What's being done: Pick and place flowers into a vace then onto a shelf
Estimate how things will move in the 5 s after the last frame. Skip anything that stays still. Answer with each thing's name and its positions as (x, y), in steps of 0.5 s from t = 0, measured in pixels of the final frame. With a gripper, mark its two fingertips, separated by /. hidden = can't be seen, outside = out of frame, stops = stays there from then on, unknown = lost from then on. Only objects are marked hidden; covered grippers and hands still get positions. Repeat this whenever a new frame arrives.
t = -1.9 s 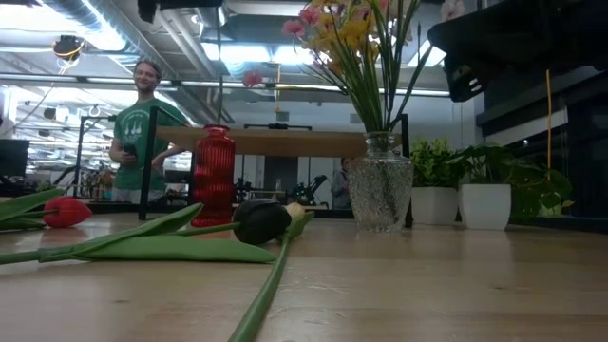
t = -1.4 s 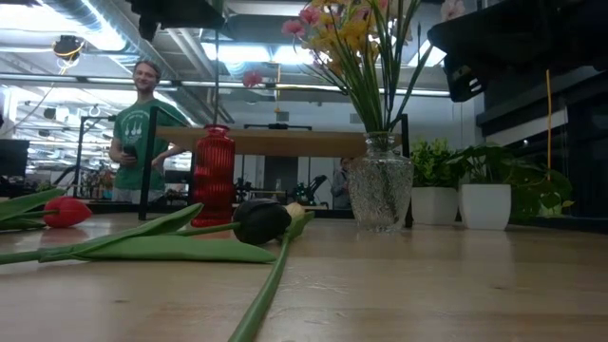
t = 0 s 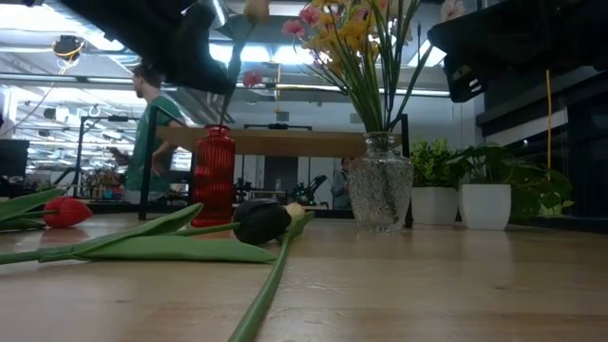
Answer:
red tulip: (29, 211) (29, 211) (29, 211) (29, 211) (29, 211) (29, 211) (38, 212) (50, 203) (84, 152) (132, 78) (169, 27)
robot's left gripper: (226, 91)/(232, 89) (224, 80)/(230, 74) (157, 83)/(160, 76) (19, 130)/(20, 131) outside outside outside outside (25, 181)/(25, 181) (126, 101)/(126, 100) (182, 33)/(182, 33)
robot's right gripper: (430, 40)/(429, 41) (430, 40)/(429, 41) (432, 50)/(431, 51) (432, 53)/(431, 54) (432, 54)/(431, 55) (432, 54)/(431, 55) (432, 55)/(431, 56) (433, 56)/(432, 57) (433, 60)/(432, 61) stops

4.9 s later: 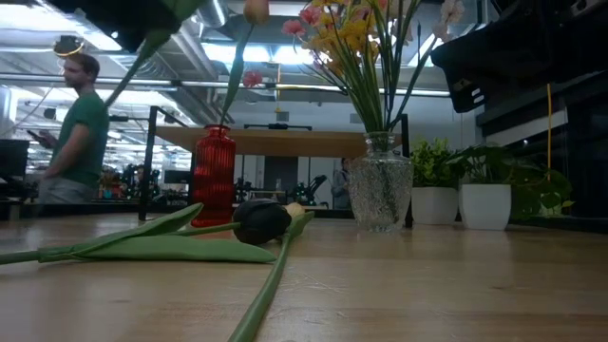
red tulip: (167, 24) (177, 32) (188, 33) (200, 33) (213, 33) (230, 39) (234, 47) (235, 55) stops
robot's left gripper: (176, 26)/(176, 26) outside outside outside outside (238, 16)/(238, 16) (242, 44)/(242, 43) (237, 61)/(240, 57) (223, 56)/(225, 45) (207, 39)/(205, 28) (176, 67)/(166, 55)

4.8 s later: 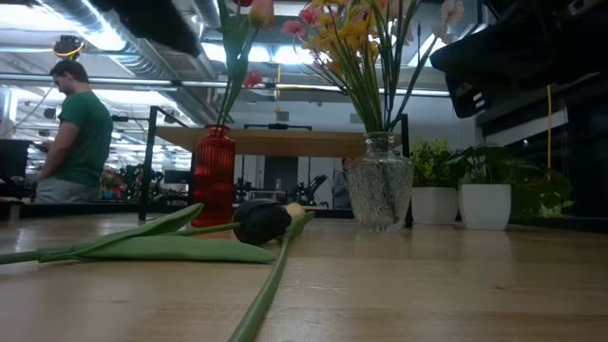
black tulip: (161, 237) (161, 237) (161, 237) (164, 238) (168, 218) (151, 118) (133, 17) (176, 33) (207, 26) (216, 30) (213, 35)
cream tulip: (283, 255) (283, 255) (283, 255) (285, 255) (298, 257) (331, 258) (363, 258) stops
robot's left gripper: (197, 54)/(192, 44) (135, 107)/(119, 96) (111, 189)/(93, 193) (96, 256)/(75, 273) (76, 265)/(73, 266) (83, 116)/(82, 116) (155, 11)/(155, 10) outside outside outside outside
robot's right gripper: (431, 65)/(430, 66) (433, 71)/(432, 72) (433, 71)/(432, 72) (444, 66)/(443, 68) (452, 63)/(451, 65) (495, 83)/(493, 85) (484, 72)/(483, 73) (484, 74)/(483, 75) (483, 74)/(481, 75) (479, 82)/(477, 84) (478, 84)/(476, 85)

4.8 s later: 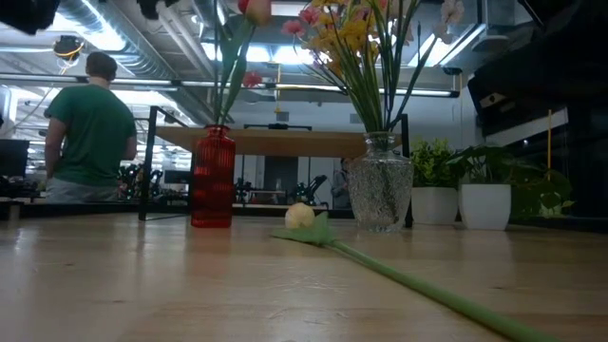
black tulip: (215, 33) (210, 38) (207, 47) (205, 58) (204, 65) stops
robot's left gripper: outside (210, 3)/(210, 3) (212, 33)/(212, 31) (212, 54)/(215, 48) (211, 29)/(213, 20) (191, 7)/(192, 0) (134, 4)/outside (111, 50)/(111, 50) (110, 47)/(109, 46) stops
robot's right gripper: (479, 84)/(478, 85) (468, 87)/(467, 88) (468, 87)/(467, 88) (468, 87)/(467, 88) (459, 84)/(458, 85) (456, 83)/(455, 84) (427, 48)/(426, 49) (385, 88)/(385, 88) (368, 128)/(369, 130) (352, 138)/(372, 158) (343, 240)/(371, 243)

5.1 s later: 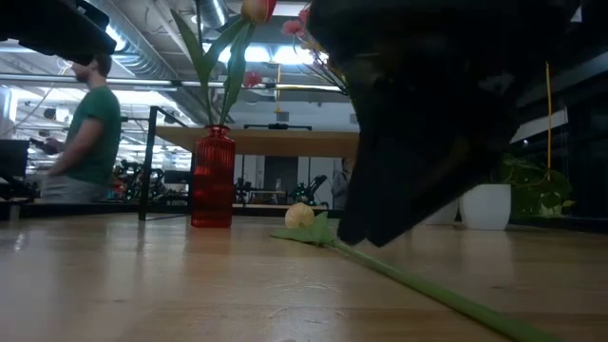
cream tulip: (363, 258) (367, 258) (385, 252) (358, 237) (363, 180) (383, 80) (419, 41) (409, 43) (401, 42) (393, 41) (389, 40)
robot's left gripper: (111, 46)/(110, 45) (111, 45)/(110, 45) (111, 45)/(110, 45) (111, 45)/(110, 45) (111, 45)/(110, 45) (105, 37)/(105, 36) outside (243, 7)/outside outside outside outside
robot's right gripper: (339, 253)/(368, 254) (364, 290)/(392, 283) (396, 296)/(408, 288) (418, 282)/(418, 281) (439, 192)/(439, 192) (406, 75)/(406, 75) outside outside outside stops

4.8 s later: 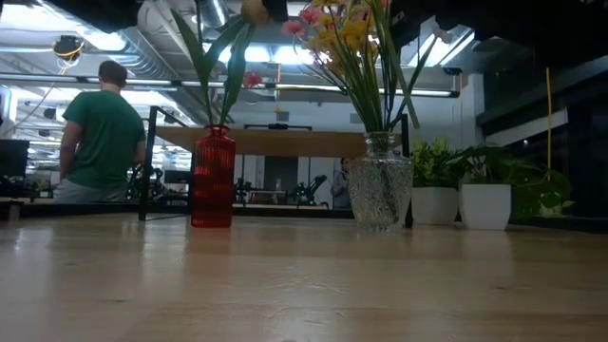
cream tulip: (389, 40) (389, 40) (384, 31) hidden (225, 28) (223, 30) (221, 31) (222, 34) (219, 39) (218, 42) (218, 50)
robot's left gripper: outside outside outside outside outside outside outside outside (228, 1)/(228, 1) (226, 9)/(226, 9) (222, 26)/(222, 26)
robot's right gripper: outside outside outside outside/(346, 7) (346, 21)/(345, 22) (346, 28)/(346, 28) (345, 33)/(345, 34) stops

